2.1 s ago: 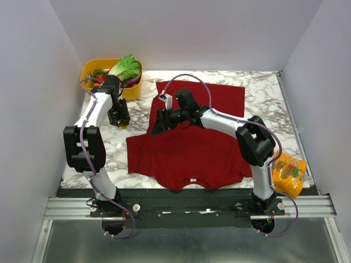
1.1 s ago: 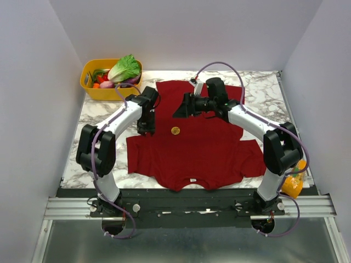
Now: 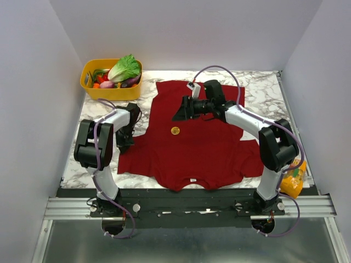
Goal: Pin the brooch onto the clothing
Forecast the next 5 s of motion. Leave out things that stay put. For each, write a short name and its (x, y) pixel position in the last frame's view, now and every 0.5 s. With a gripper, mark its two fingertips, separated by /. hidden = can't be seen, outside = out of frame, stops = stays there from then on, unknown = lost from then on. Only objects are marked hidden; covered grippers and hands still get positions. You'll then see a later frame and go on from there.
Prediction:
robot's left gripper: (121, 153)/(121, 153) (118, 136)/(118, 136) (156, 133)/(156, 133) (181, 144)/(181, 144) (180, 138)/(189, 140) (175, 133)/(187, 137) (172, 133)/(184, 136) (169, 120)/(169, 120) (170, 96)/(170, 96) (155, 94)/(155, 94) (152, 97)/(152, 97)
robot's right gripper: (172, 120)/(179, 119) (172, 120)/(179, 119) (199, 124)/(208, 123) (234, 146)/(234, 146) (246, 161)/(246, 161) (252, 165)/(252, 165) (261, 158)/(261, 158) (247, 130)/(247, 130) (235, 125)/(235, 125) (232, 124)/(233, 124) (226, 126)/(228, 127)

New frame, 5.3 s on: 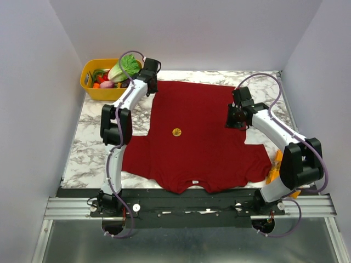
robot's left gripper: (150, 92)/(150, 92) (162, 96)/(162, 96) (162, 101)/(162, 101) (156, 100)/(156, 100) (151, 98)/(164, 97) (158, 124)/(168, 121) (161, 121)/(170, 118) (166, 128)/(171, 126) (169, 133)/(171, 132) stops
robot's right gripper: (226, 126)/(229, 127) (223, 127)/(230, 129) (218, 128)/(235, 131) (214, 130)/(231, 132) (200, 133)/(216, 132) (180, 126)/(188, 125) (175, 129)/(179, 129) (174, 130)/(178, 130) (173, 130)/(177, 130) (173, 130)/(174, 130) (172, 129)/(172, 129)

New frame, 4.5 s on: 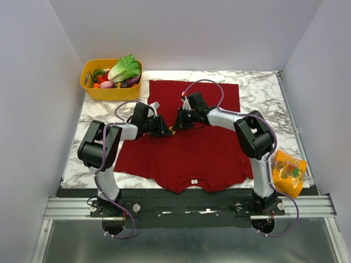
round gold brooch: (172, 130) hidden hidden hidden (173, 129) hidden hidden hidden hidden (166, 113) (171, 116)
robot's left gripper: (169, 133)/(171, 133) (167, 133)/(174, 132) (165, 131)/(176, 133) (167, 129)/(176, 132) (163, 133)/(171, 136) (165, 128)/(174, 130) (169, 126)/(178, 129) (170, 124)/(174, 125) (172, 124)/(172, 124) (167, 117)/(167, 117) (171, 117)/(171, 117)
robot's right gripper: (173, 130)/(173, 130) (172, 129)/(172, 129) (173, 128)/(173, 128) (176, 130)/(176, 130) (174, 129)/(174, 129) (172, 123)/(172, 123) (172, 124)/(172, 124) (172, 123)/(172, 123) (172, 122)/(173, 122) (192, 108)/(196, 108) (193, 117)/(204, 112)

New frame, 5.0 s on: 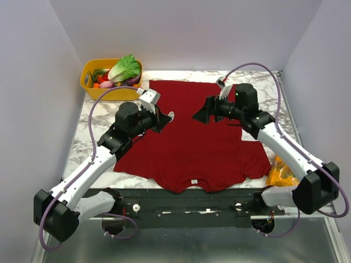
round gold brooch: (171, 116) (180, 123) (183, 126) (183, 125) (185, 119) (185, 117) (186, 118) stops
robot's left gripper: (171, 117)/(171, 117) (180, 124)/(180, 124) (183, 126)/(183, 126) (182, 126)/(183, 126) (173, 116)/(180, 126) (179, 115)/(184, 122) (185, 117)/(186, 119) (185, 118)/(187, 120) (186, 119)/(186, 119) stops
robot's right gripper: (193, 117)/(204, 112) (190, 120)/(192, 113) (187, 125)/(187, 119) (184, 123)/(184, 123) (188, 118)/(188, 118) (189, 115)/(189, 115) (189, 117)/(189, 117) (190, 117)/(190, 117) (189, 118)/(189, 116) (187, 118)/(187, 117) (188, 120)/(188, 118)

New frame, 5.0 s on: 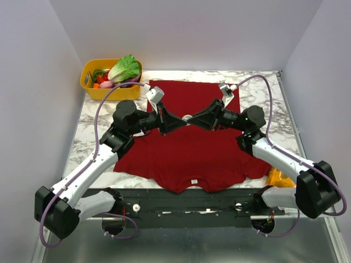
round gold brooch: (187, 120) (186, 119) (185, 116) (177, 109) hidden hidden hidden hidden hidden hidden hidden
robot's left gripper: (186, 121)/(186, 121) (185, 121)/(185, 121) (184, 118)/(184, 118) (176, 112)/(176, 112) (165, 119)/(165, 119) (162, 129)/(162, 129) (162, 137)/(162, 137) (163, 140)/(163, 140) (162, 143)/(162, 143) (162, 145)/(162, 145) (162, 147)/(162, 147)
robot's right gripper: (188, 120)/(188, 118) (187, 118)/(187, 118) (188, 125)/(191, 117) (190, 123)/(196, 112) (191, 121)/(201, 114) (203, 120)/(217, 119) (218, 127)/(231, 132) stops

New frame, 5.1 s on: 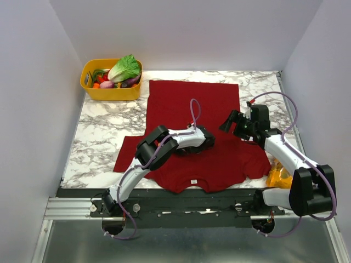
round gold brooch: hidden hidden hidden hidden hidden (184, 136) (183, 134) (183, 134) (184, 134) (184, 133) (185, 129)
red T-shirt: (193, 138) (196, 138) (199, 138) (201, 138) (201, 138) (202, 138) (202, 137) stops
robot's left gripper: (163, 147)/(163, 147) (172, 148)/(172, 148) (186, 148)/(186, 148) (186, 146)/(186, 146) (187, 142)/(187, 142) (184, 140)/(184, 140) (183, 137)/(183, 137) (185, 137)/(185, 137) (185, 137)/(185, 137) (185, 137)/(185, 137) (185, 132)/(185, 132)
robot's right gripper: (220, 128)/(234, 133) (222, 126)/(235, 131) (222, 126)/(236, 131) (220, 128)/(232, 133) (214, 132)/(226, 135) (203, 135)/(214, 136) (193, 136)/(202, 136) (187, 137)/(195, 137) stops

